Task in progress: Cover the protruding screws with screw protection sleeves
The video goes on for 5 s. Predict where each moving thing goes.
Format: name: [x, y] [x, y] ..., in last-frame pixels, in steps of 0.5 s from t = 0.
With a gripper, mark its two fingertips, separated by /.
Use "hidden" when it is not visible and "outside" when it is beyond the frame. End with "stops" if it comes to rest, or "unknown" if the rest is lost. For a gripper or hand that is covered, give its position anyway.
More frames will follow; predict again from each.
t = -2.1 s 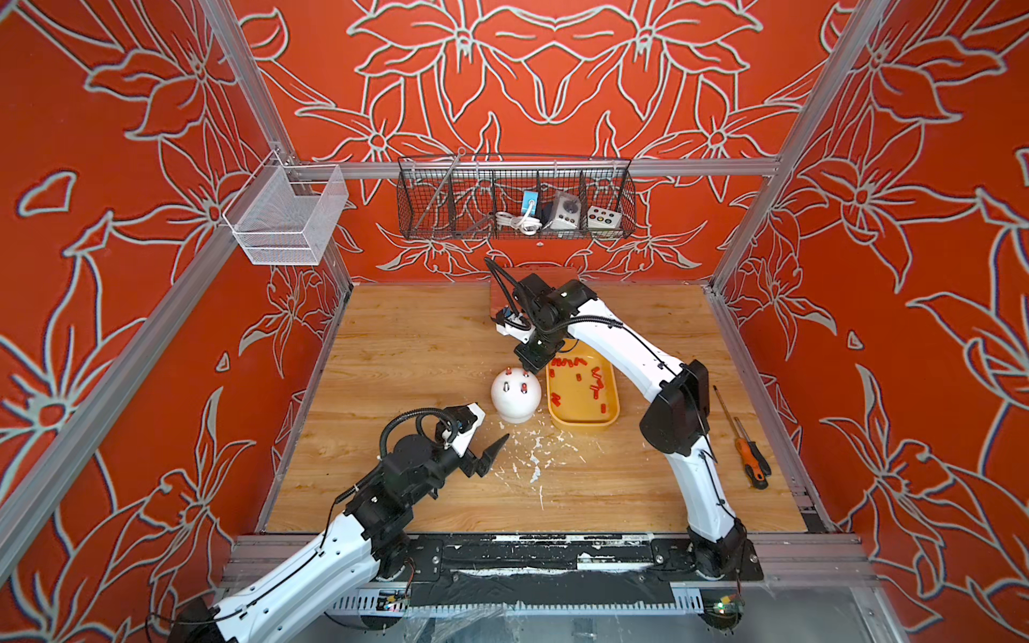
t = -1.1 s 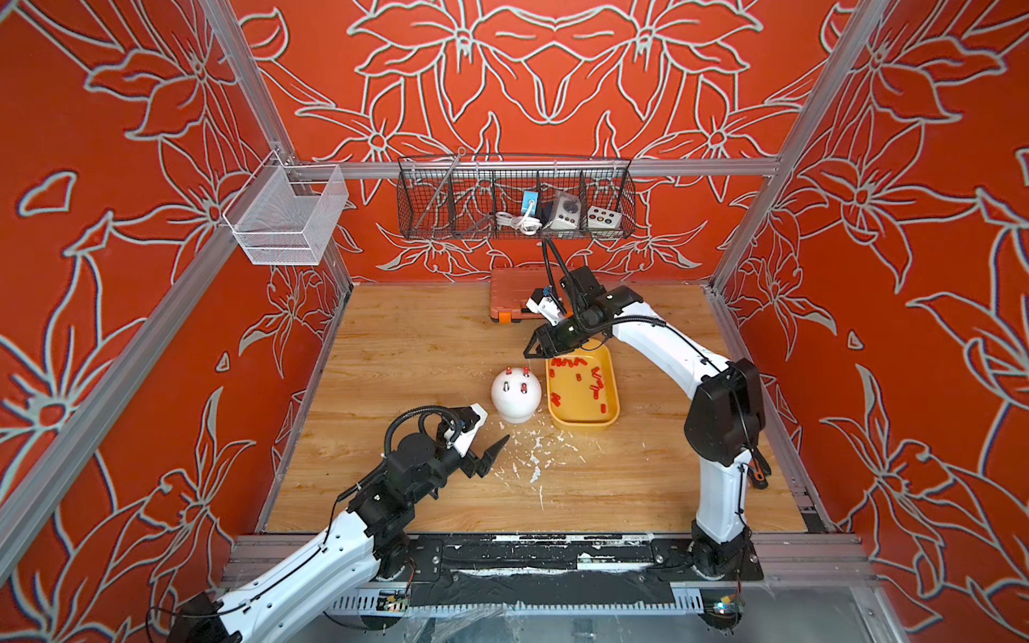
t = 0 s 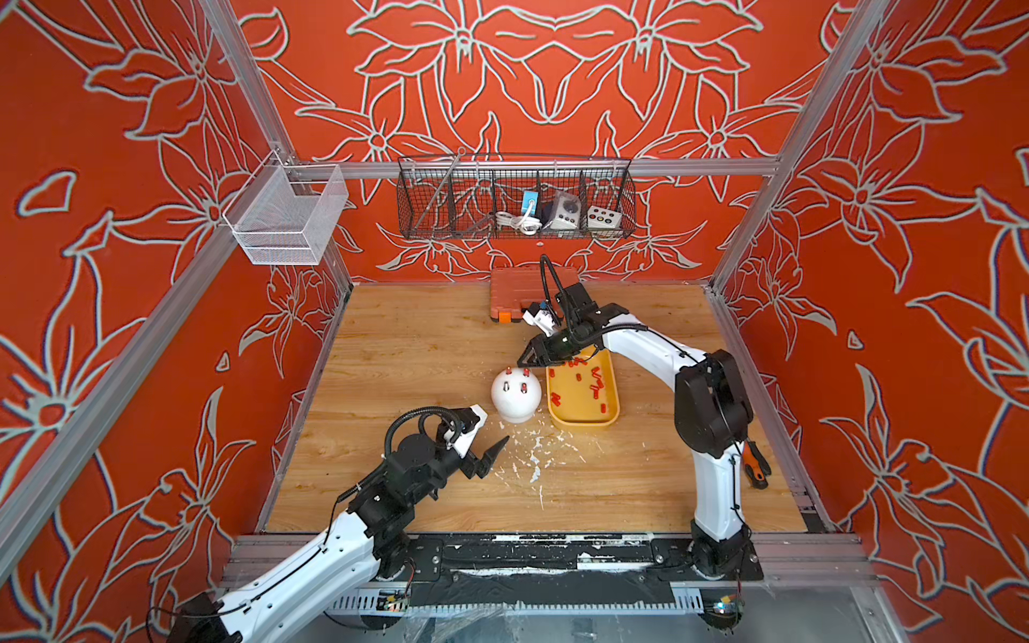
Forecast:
red screw sleeve: [572, 363] [572, 363] [572, 363] [572, 363] [572, 363] [572, 363] [572, 363] hidden [576, 375] [570, 381] [552, 405]
robot's left gripper: [479, 408]/[507, 437] [479, 408]/[507, 437] [462, 393]/[496, 415] [505, 365]/[528, 376] [501, 387]/[522, 399] [498, 389]/[519, 400] [498, 389]/[519, 400] [498, 388]/[519, 399] [498, 392]/[519, 403] [497, 396]/[516, 407] [503, 399]/[517, 413]
robot's right gripper: [520, 364]/[529, 363] [517, 363]/[530, 362] [541, 341]/[554, 338] [577, 365]/[580, 365] [569, 360]/[572, 360] [572, 361]/[577, 361] [569, 360]/[574, 360] [568, 364]/[573, 364] [571, 366]/[572, 366] [573, 377]/[574, 376] [554, 394]/[555, 394]

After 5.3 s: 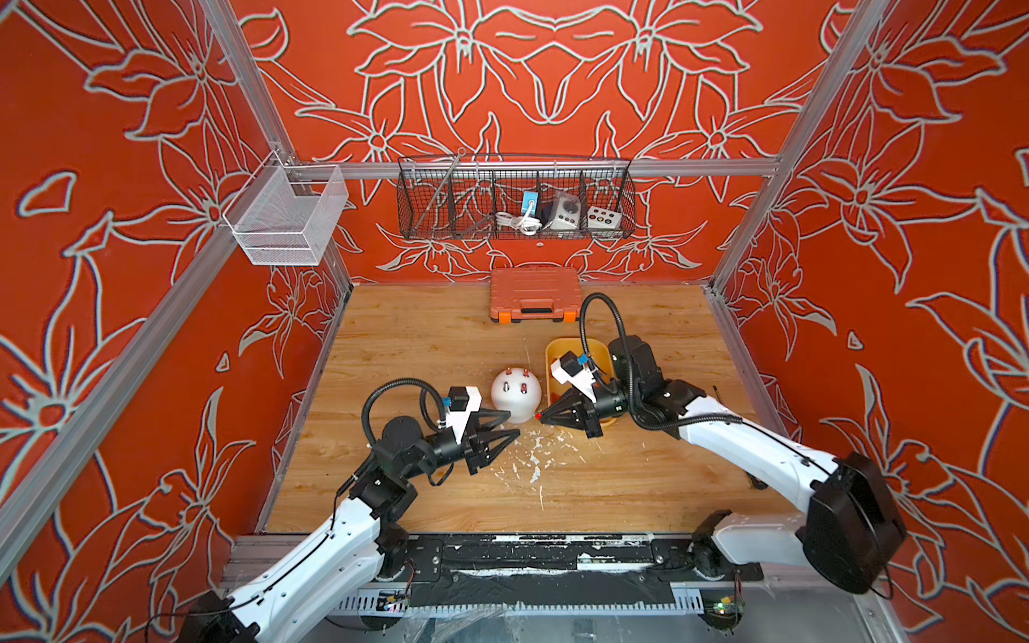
red screw sleeve: [540, 420] [535, 453] [532, 457] [534, 458] [520, 416] [510, 391] [506, 389] stops
robot's left gripper: [510, 415]/[518, 432] [524, 442]/[525, 467] [533, 450]/[533, 474] [532, 459]/[533, 461] [519, 419]/[519, 421] [505, 391]/[505, 392] [502, 390]/[502, 391] stops
robot's right gripper: [542, 419]/[541, 418] [539, 455]/[539, 454] [536, 458]/[536, 456] [536, 461]/[536, 459] [541, 443]/[541, 414] [532, 400]/[536, 384] [517, 392]/[515, 377] [508, 400]/[505, 389] stops

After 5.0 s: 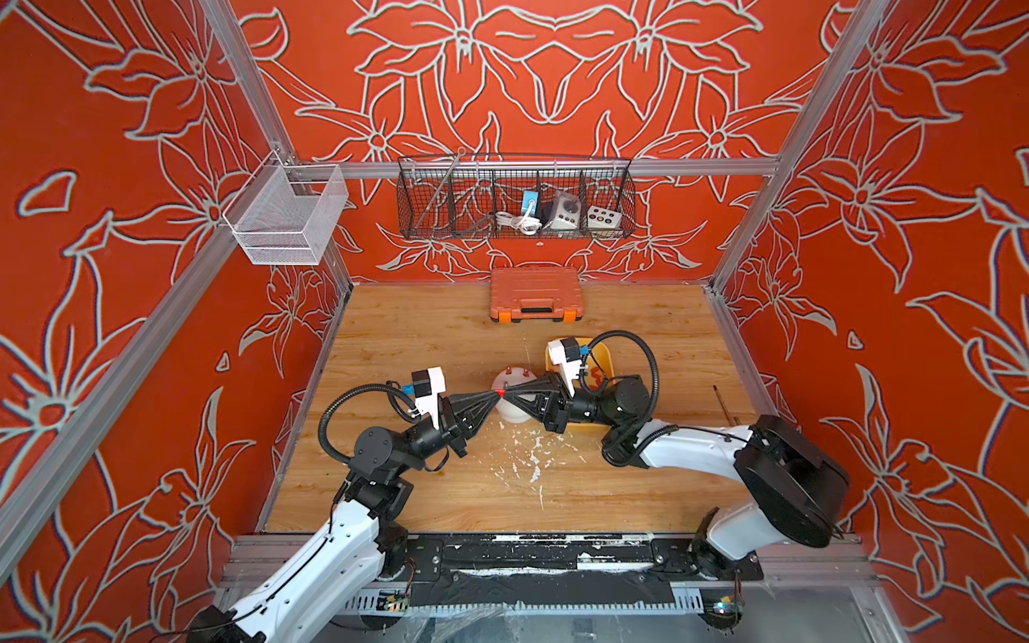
red screw sleeve: [500, 392] [497, 382] [523, 413] [526, 432] [516, 441] stops
robot's left gripper: [496, 394]/[497, 395] [493, 393]/[502, 408] [510, 428]/[521, 454] [514, 431]/[525, 463] [514, 431]/[524, 461] [516, 442]/[520, 452] stops
robot's right gripper: [505, 394]/[505, 393] [503, 385]/[503, 384] [529, 408]/[529, 407] [531, 429]/[531, 428] [519, 441]/[519, 440] [516, 441]/[517, 441] [517, 443]/[517, 443] [516, 437]/[523, 429] [521, 443]/[528, 436] [516, 445]/[520, 442] [517, 445]/[518, 444]

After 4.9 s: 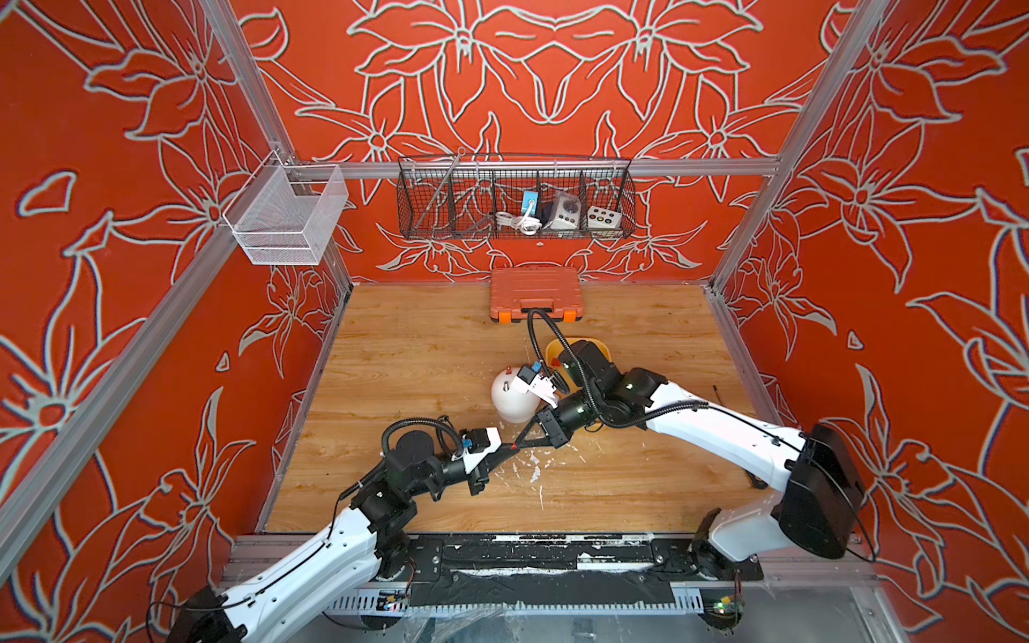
red screw sleeve: [516, 444] [510, 430] [507, 375] stops
robot's left gripper: [517, 448]/[518, 450] [509, 427]/[522, 459] [453, 395]/[477, 405] stops
robot's right gripper: [517, 445]/[517, 445] [516, 434]/[516, 434] [508, 369]/[509, 368] [512, 378]/[513, 377] [509, 380]/[509, 379] [507, 378]/[507, 378] [506, 379]/[507, 378] [507, 386]/[507, 385] [508, 388]/[509, 385] [503, 386]/[510, 375] [510, 374]/[511, 373]

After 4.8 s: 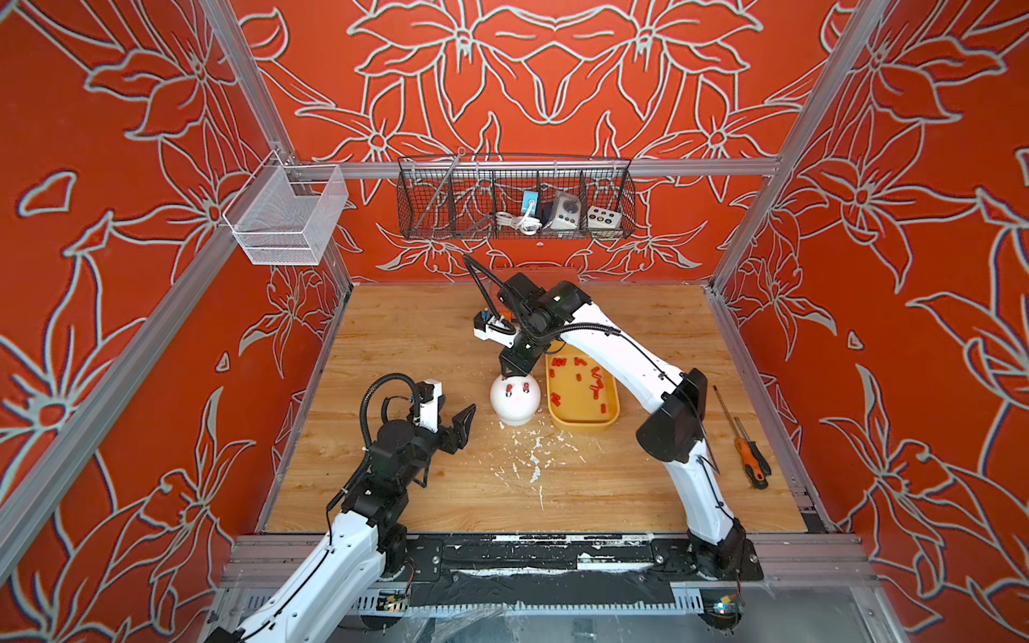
robot's right gripper: [504, 375]/[510, 368] [511, 385]/[511, 384] [507, 384]/[507, 383] [508, 385]/[508, 385] [509, 381]/[509, 381] [511, 381]/[512, 381] [511, 378]/[511, 377] [507, 384]/[508, 384] [503, 379]/[503, 379] [504, 391]/[504, 391] [504, 393]/[504, 393]

